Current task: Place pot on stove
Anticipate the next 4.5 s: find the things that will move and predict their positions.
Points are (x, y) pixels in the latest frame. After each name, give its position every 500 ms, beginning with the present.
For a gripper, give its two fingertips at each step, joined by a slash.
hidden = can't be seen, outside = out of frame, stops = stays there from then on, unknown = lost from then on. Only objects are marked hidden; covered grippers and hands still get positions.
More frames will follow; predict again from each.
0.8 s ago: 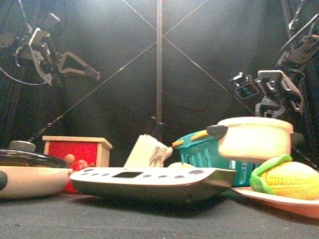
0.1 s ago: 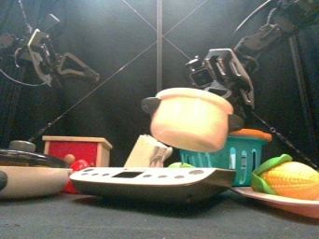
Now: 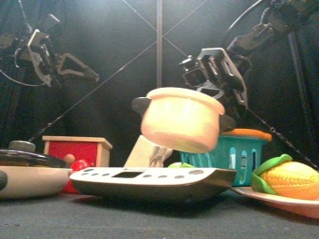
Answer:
peach pot with gray handles: (182, 120) (168, 127) (161, 134) (161, 140) (160, 141) (160, 141) (163, 142) (168, 143) (167, 143) (164, 143)
right gripper: (200, 116)/(203, 119) (186, 120)/(189, 122) (178, 125)/(181, 127) (174, 128)/(184, 130) (173, 126)/(184, 129) (174, 125)/(184, 127) (177, 127)/(183, 129) (177, 130)/(180, 131) (172, 128)/(175, 129) (168, 127)/(171, 128)

